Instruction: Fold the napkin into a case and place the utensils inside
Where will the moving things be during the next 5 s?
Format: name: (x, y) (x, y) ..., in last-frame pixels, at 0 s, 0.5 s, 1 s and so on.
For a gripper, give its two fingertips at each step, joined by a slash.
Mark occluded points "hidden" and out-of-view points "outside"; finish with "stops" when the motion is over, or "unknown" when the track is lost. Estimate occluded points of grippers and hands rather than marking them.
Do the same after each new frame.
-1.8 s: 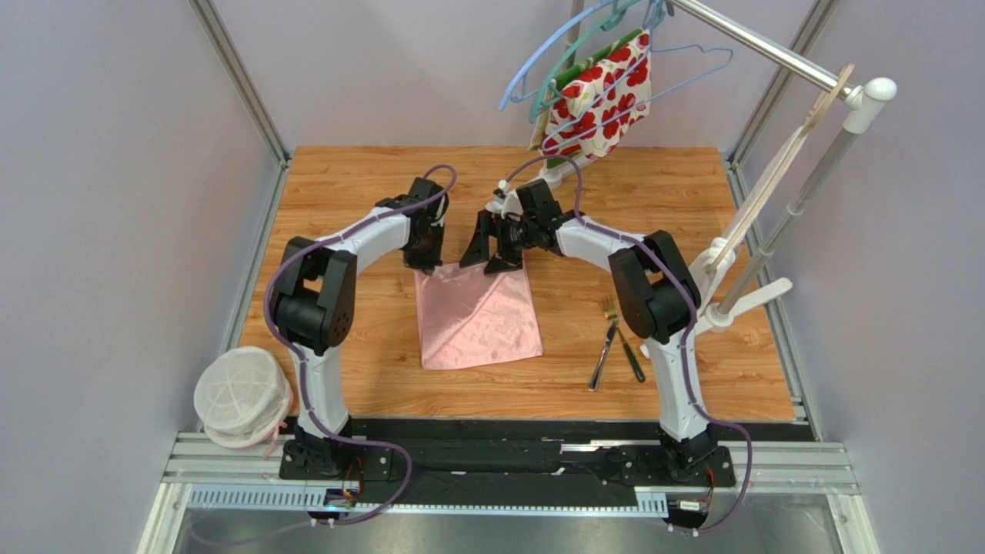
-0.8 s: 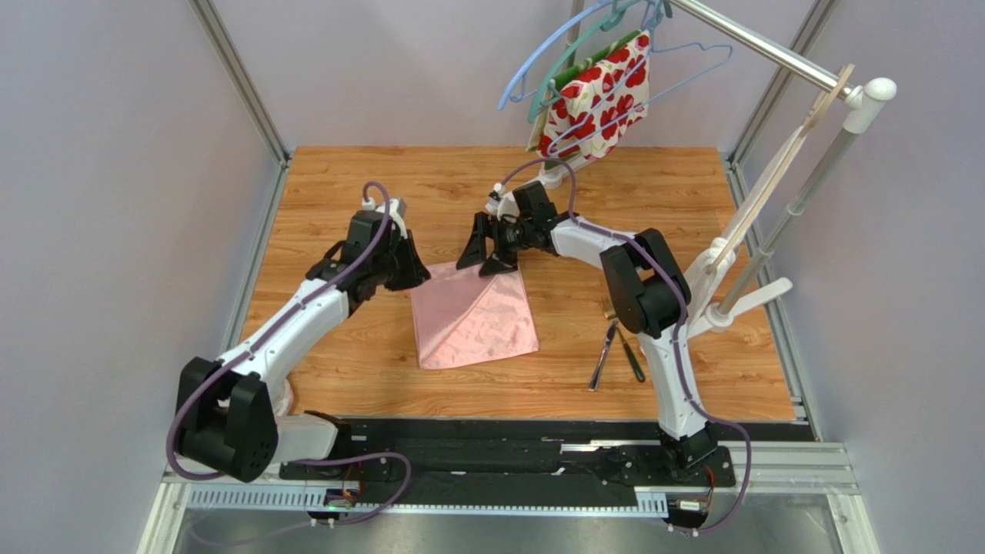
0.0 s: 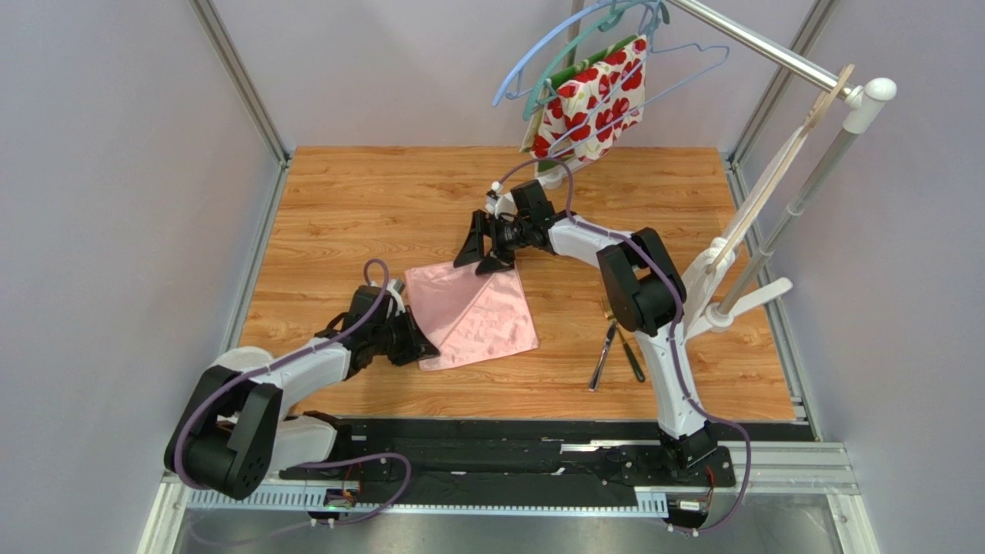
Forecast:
pink napkin: (471, 314) (471, 314) (471, 314) (472, 314) (489, 301) (507, 290) stops
robot's left gripper: (437, 351)/(437, 351) (437, 331)/(437, 331) (427, 363)/(427, 363) (438, 332)/(438, 332) (453, 281)/(453, 281) (451, 299)/(451, 299) (437, 312)/(437, 312) (438, 322)/(438, 322) (446, 311)/(446, 311) (443, 321)/(443, 321) (457, 284)/(457, 284)
robot's right gripper: (456, 264)/(476, 271) (456, 264)/(476, 271) (456, 264)/(476, 271) (455, 263)/(476, 270) (482, 255)/(503, 263) (509, 247)/(532, 257) (508, 247)/(531, 257) (507, 246)/(530, 256) (502, 240)/(524, 251) (494, 242)/(516, 253) (489, 244)/(509, 256)

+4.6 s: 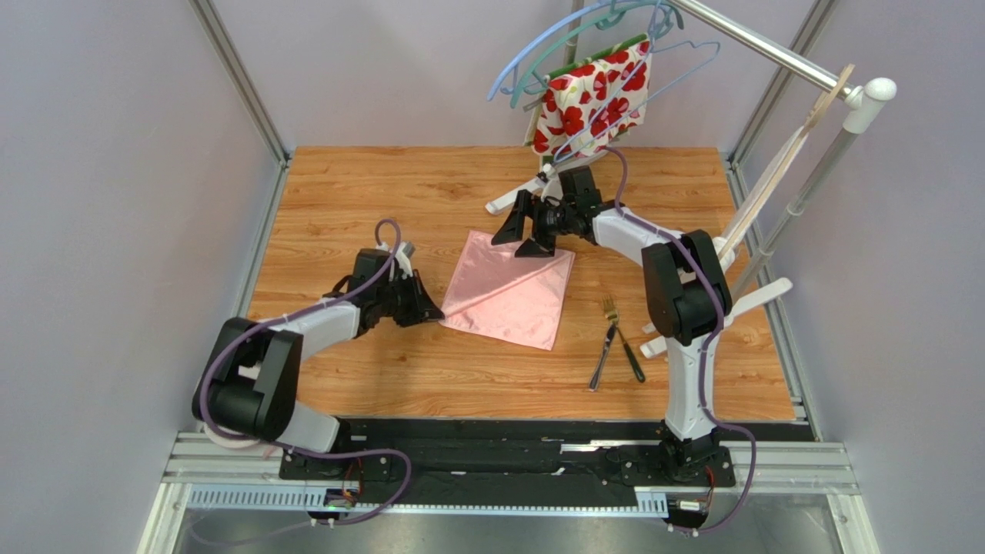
robot's left gripper: (443, 315)/(443, 315) (459, 291)/(459, 291) (451, 308)/(451, 308) (452, 307)/(452, 307) (459, 288)/(459, 288) (472, 296)/(472, 296) (461, 308)/(465, 306) (467, 195)/(486, 197) (471, 235)/(487, 237) (477, 235)/(492, 237) (478, 239)/(490, 240)
robot's right gripper: (493, 242)/(515, 253) (486, 249)/(506, 262) (491, 259)/(506, 275) (526, 245)/(537, 262) (526, 238)/(543, 254) (502, 257)/(519, 272) (530, 250)/(549, 264) (514, 244)/(543, 252) (518, 271)/(547, 278) (513, 277)/(542, 282) (512, 280)/(540, 284)

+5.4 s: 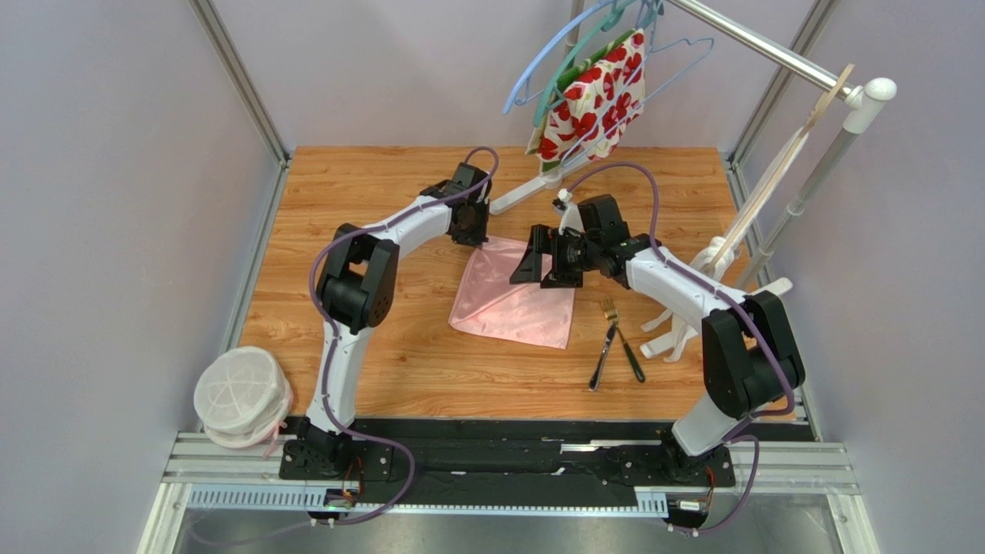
pink napkin: (517, 292) (518, 318) (519, 328) (520, 330) (523, 339) (526, 343) (526, 345) (502, 343) (349, 322) (377, 326) (410, 324)
robot's left gripper: (480, 246)/(480, 246) (457, 291)/(462, 289) (457, 289)/(476, 284) (462, 288)/(462, 288) (463, 308)/(463, 308) (467, 310)/(467, 310) (467, 309)/(467, 309) (440, 309)/(440, 309) (337, 257)/(337, 257) (414, 267)/(414, 267) (461, 272)/(461, 272)
robot's right gripper: (511, 281)/(539, 285) (493, 312)/(521, 310) (487, 326)/(516, 321) (486, 348)/(517, 338) (469, 386)/(496, 362) (470, 399)/(491, 379) (468, 401)/(484, 387) (464, 387)/(464, 387) (343, 370)/(343, 370) (417, 344)/(417, 344) (450, 358)/(453, 359)

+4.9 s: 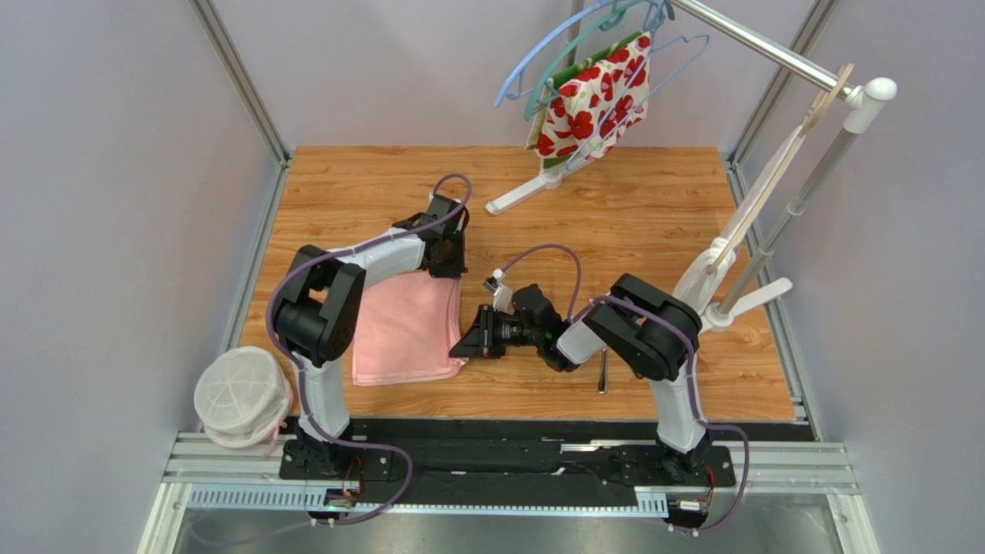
pink napkin: (408, 326) (422, 309) (423, 308) (437, 312) (473, 318) (473, 315) (483, 328) (490, 337) stops
robot's left gripper: (458, 274)/(458, 274) (468, 249)/(496, 247) (470, 284)/(478, 284) (489, 323)/(489, 323) (529, 315)/(535, 315) (456, 266)/(456, 266) (464, 312)/(464, 312) (463, 338)/(463, 338) (393, 308)/(403, 304) (376, 313)/(386, 307) (381, 319)/(391, 313)
robot's right gripper: (449, 353)/(450, 354) (484, 345)/(506, 345) (498, 284)/(515, 288) (488, 265)/(498, 268) (535, 269)/(551, 272) (506, 304)/(514, 303) (525, 339)/(526, 339) (543, 305)/(545, 305) (499, 344)/(526, 324) (474, 397)/(487, 371) (482, 387)/(487, 375)

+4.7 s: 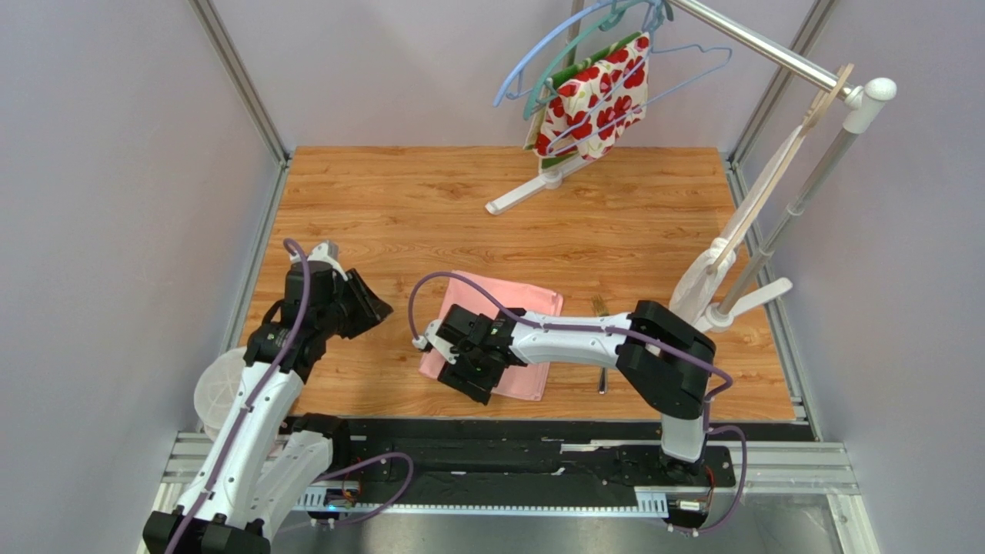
robot's left gripper: (380, 313)/(390, 308) (380, 319)/(390, 313) (390, 333)/(410, 321) (402, 338)/(421, 319) (398, 339)/(416, 317) (408, 326)/(421, 311) (416, 322)/(416, 322) (413, 318)/(413, 318) (412, 318)/(412, 318) (419, 295)/(419, 295) (433, 277)/(433, 277)
robot's right gripper: (477, 398)/(488, 373) (481, 384)/(483, 379) (463, 382)/(463, 382) (460, 349)/(460, 349) (459, 349)/(459, 349) (459, 349)/(459, 349) (460, 354)/(461, 354) (446, 329)/(455, 326) (451, 321)/(451, 321) (446, 331)/(446, 331) (455, 327)/(455, 327)

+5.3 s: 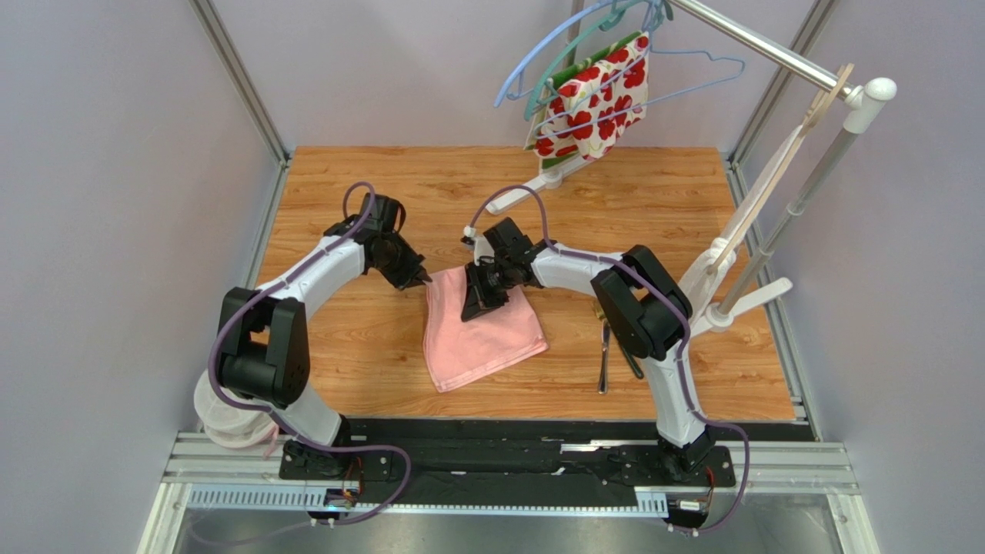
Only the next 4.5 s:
robot's left gripper: (429, 280)/(429, 280) (443, 266)/(443, 266) (453, 267)/(453, 267) (449, 263)/(449, 263) (440, 266)/(440, 266) (441, 289)/(441, 289) (434, 296)/(434, 296) (432, 301)/(432, 301) stops
robot's right gripper: (464, 319)/(464, 319) (452, 327)/(452, 327) (469, 324)/(469, 324) (488, 315)/(489, 315) (480, 311)/(500, 307) (446, 349)/(472, 324) (447, 364)/(472, 336) (434, 392)/(454, 360) (430, 375)/(449, 352) (449, 365)/(456, 358)

